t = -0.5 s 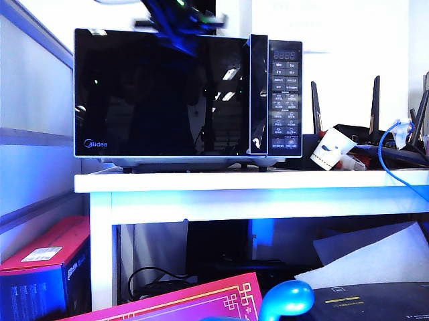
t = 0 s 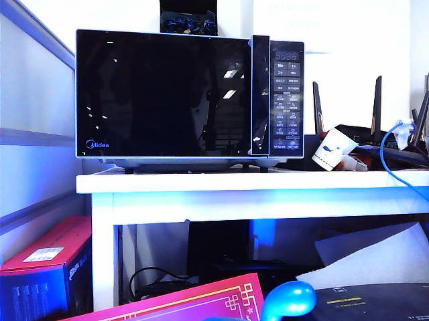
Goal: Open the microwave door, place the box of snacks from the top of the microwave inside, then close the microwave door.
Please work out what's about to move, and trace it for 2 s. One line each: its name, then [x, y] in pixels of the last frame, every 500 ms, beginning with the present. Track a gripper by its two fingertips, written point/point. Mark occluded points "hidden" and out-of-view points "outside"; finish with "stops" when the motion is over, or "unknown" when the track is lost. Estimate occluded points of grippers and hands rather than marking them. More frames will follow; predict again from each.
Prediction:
robot's left gripper: outside outside outside [6, 49]/[6, 49] [17, 154]/[17, 154]

